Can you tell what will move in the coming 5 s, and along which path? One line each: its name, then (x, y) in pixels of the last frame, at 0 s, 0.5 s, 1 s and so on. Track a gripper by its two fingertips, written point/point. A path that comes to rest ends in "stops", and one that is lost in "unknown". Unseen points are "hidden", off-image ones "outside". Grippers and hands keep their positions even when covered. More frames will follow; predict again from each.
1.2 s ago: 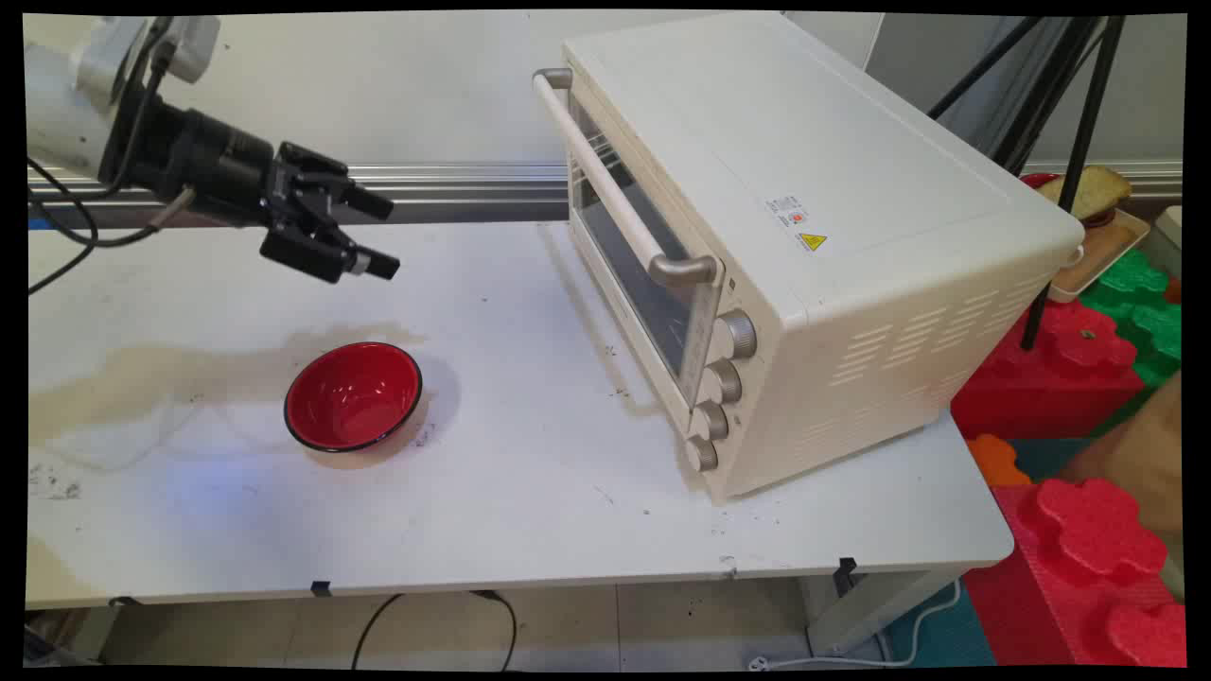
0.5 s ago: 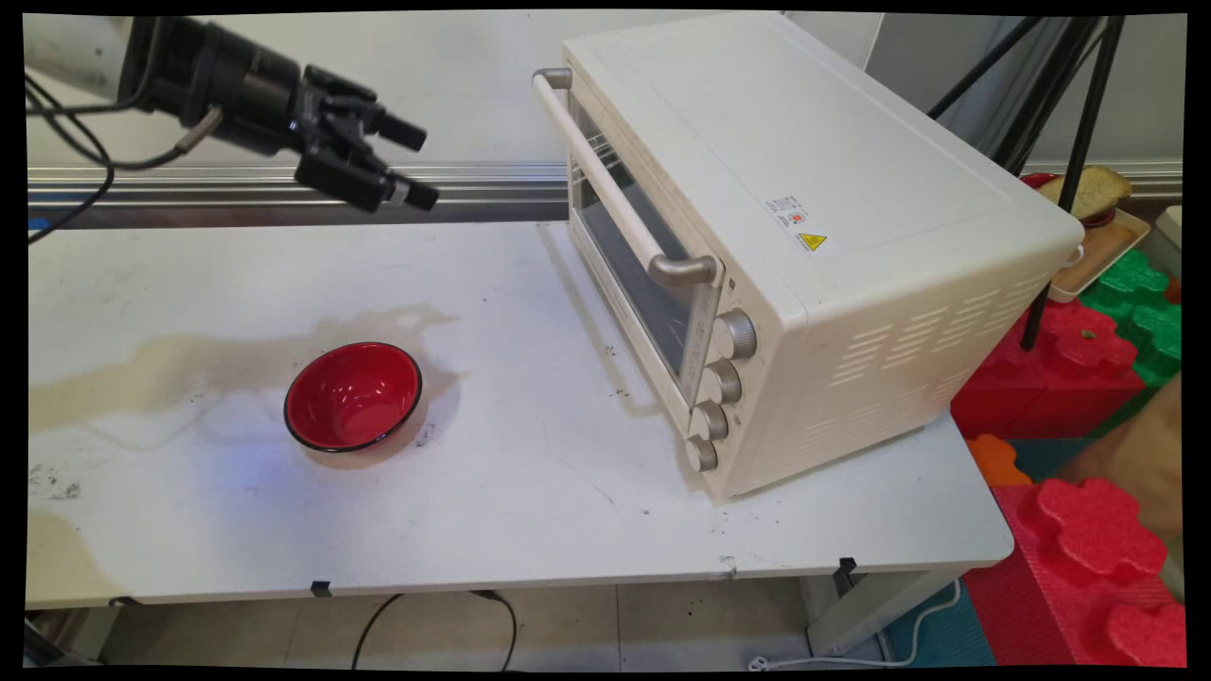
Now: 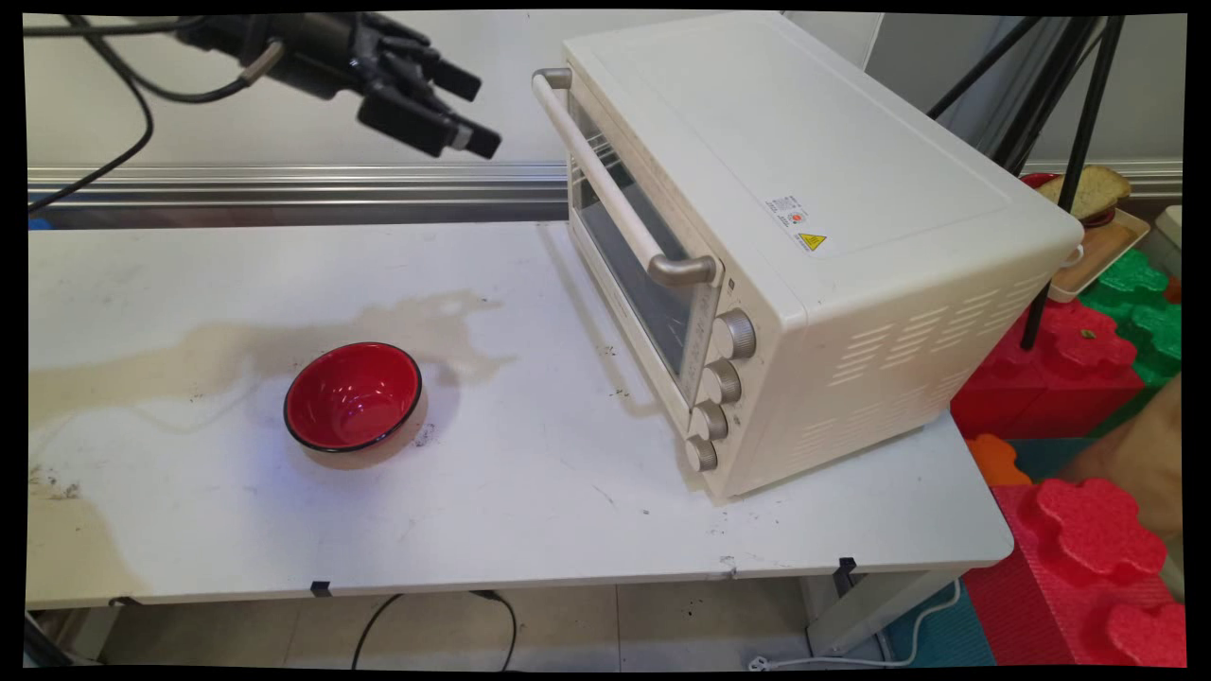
toaster oven glass door: (628, 235) (628, 235) (628, 235) (628, 235) (628, 235) (623, 237) (617, 240) (592, 253) (570, 267) (552, 281) (542, 295)
black robot gripper: (496, 146)/(477, 89) (560, 133)/(537, 78) (587, 138)/(560, 87) (611, 143)/(579, 97) (627, 152)/(604, 125) (619, 173)/(600, 150) (609, 195)/(592, 172) (567, 226)/(551, 205) (528, 259)/(514, 239) (499, 293)/(487, 274) (478, 320)/(468, 301)

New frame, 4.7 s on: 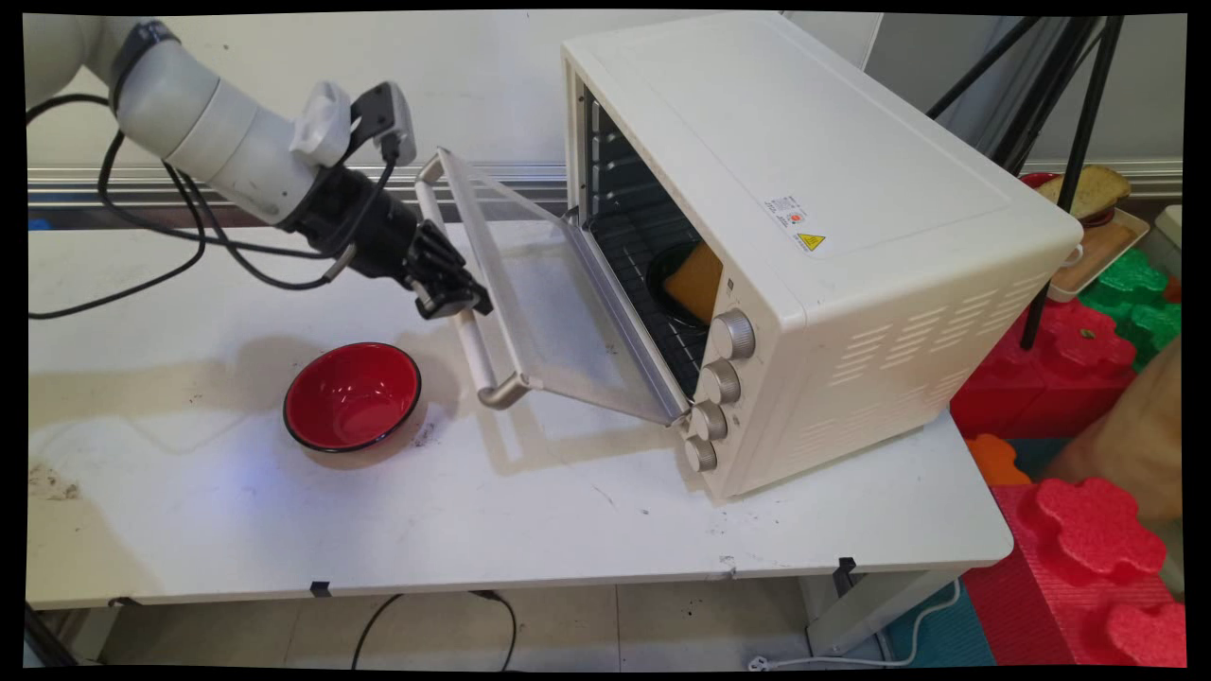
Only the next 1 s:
toaster oven glass door: (545, 288) (539, 302) (532, 316)
black robot gripper: (486, 308)/(475, 289) (471, 330)/(462, 312) (456, 353)/(448, 334)

